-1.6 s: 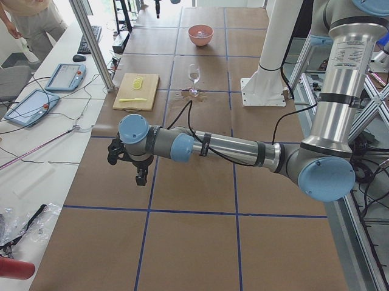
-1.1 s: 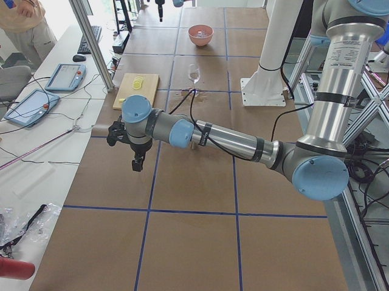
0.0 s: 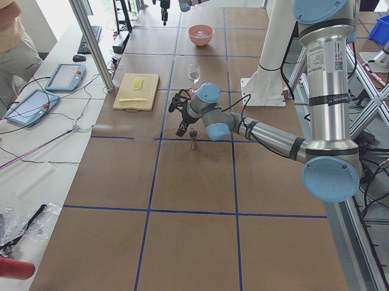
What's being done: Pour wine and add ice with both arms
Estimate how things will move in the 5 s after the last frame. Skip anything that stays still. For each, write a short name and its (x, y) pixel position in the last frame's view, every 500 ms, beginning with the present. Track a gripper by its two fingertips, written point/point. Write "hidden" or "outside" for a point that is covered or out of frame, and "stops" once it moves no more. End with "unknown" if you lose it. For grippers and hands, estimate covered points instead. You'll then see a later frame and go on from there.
metal jigger: (193, 139) (193, 139) (193, 139) (193, 139) (193, 139) (193, 139) (193, 139) (193, 139) (193, 139) (193, 139) (191, 119)
robot's left gripper: (177, 134)/(183, 120) (197, 134)/(200, 120) (202, 140)/(203, 127) (206, 144)/(206, 131) (200, 148)/(199, 135) (195, 148)/(194, 136) (193, 147)/(192, 134) (191, 147)/(191, 137) (191, 147)/(190, 140) (190, 144)/(190, 141) (189, 136)/(189, 133)

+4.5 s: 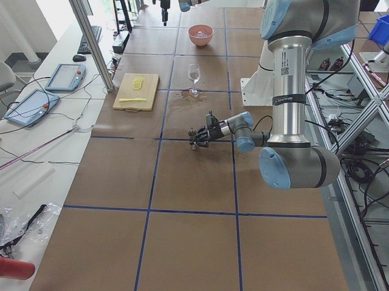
metal jigger: (193, 139) (190, 118) (188, 96) (187, 80) (189, 76) (190, 73) (190, 71) (190, 70) stops
robot's left gripper: (190, 144)/(190, 141) (189, 135)/(189, 132) (186, 106)/(187, 103) (182, 82)/(184, 80) (185, 75)/(188, 74) (187, 76)/(189, 76) (186, 76)/(189, 76) (186, 74)/(188, 75) stops

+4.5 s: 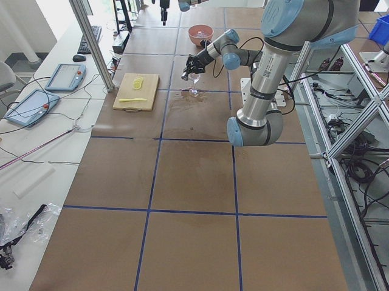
metal jigger: (188, 69) (188, 69) (188, 69) (188, 72) (189, 76) (190, 82) (189, 111) (189, 140) (191, 150) (193, 153) (196, 154)
robot's left gripper: (184, 73)/(186, 75) (184, 72)/(186, 74) (183, 70)/(186, 73) (184, 69)/(186, 72) (183, 72)/(185, 73) (186, 87)/(188, 86) (187, 115)/(189, 113) (186, 146)/(187, 143) (188, 157)/(188, 154) (192, 158)/(192, 155) (194, 158)/(194, 155)

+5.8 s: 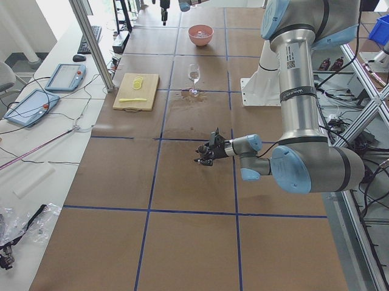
robot's left gripper: (194, 160)/(196, 153) (196, 161)/(199, 148) (203, 158)/(207, 146) (213, 163)/(217, 150) (214, 175)/(219, 161) (201, 179)/(208, 165) (167, 164)/(174, 148) (151, 155)/(158, 139) (151, 154)/(157, 138) (151, 149)/(156, 133) (151, 146)/(156, 129)
robot's right gripper: (164, 28)/(162, 24) (164, 28)/(162, 24) (164, 28)/(162, 24) (164, 28)/(162, 24) (164, 27)/(163, 23) (172, 27)/(171, 24) (177, 31)/(178, 27) (190, 30)/(191, 24) (196, 37)/(197, 31) (196, 39)/(198, 35) (197, 38)/(198, 36)

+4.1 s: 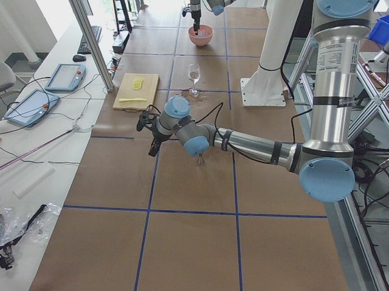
clear ice cube: hidden hidden hidden (199, 34) (199, 33) (197, 37) (194, 43) (190, 50) (190, 54) (192, 57) (194, 60)
robot's left gripper: (151, 153)/(157, 137) (151, 148)/(156, 131) (151, 145)/(156, 128) (152, 144)/(157, 127) stops
robot's right gripper: (196, 38)/(198, 32) (197, 38)/(198, 36) (197, 38)/(198, 36) (199, 37)/(199, 35) (199, 36)/(199, 35) (196, 32)/(196, 30) (187, 32)/(187, 32) (188, 50)/(189, 50) (189, 57)/(190, 57) (192, 60)/(194, 60) (194, 62)/(195, 62)

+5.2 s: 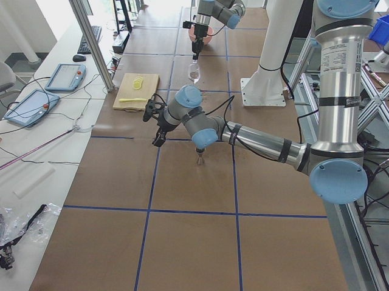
clear ice cube: (194, 61) (194, 69) (194, 76) stops
robot's left gripper: (154, 144)/(159, 127) (154, 144)/(159, 127) (155, 146)/(159, 129) (150, 154)/(157, 137) (131, 171)/(144, 157) (131, 176)/(144, 159) (151, 188)/(161, 169) (150, 197)/(160, 177) (154, 212)/(163, 191) (154, 214)/(162, 193) (159, 212)/(165, 190)
robot's right gripper: (194, 63)/(195, 62) (193, 62)/(195, 62) (189, 53)/(192, 52) (181, 34)/(183, 33) (176, 21)/(178, 16) (178, 10)/(177, 4) (181, 11)/(178, 6) (180, 12)/(178, 7) (180, 13)/(178, 8) (178, 14)/(176, 9) (177, 17)/(175, 12)

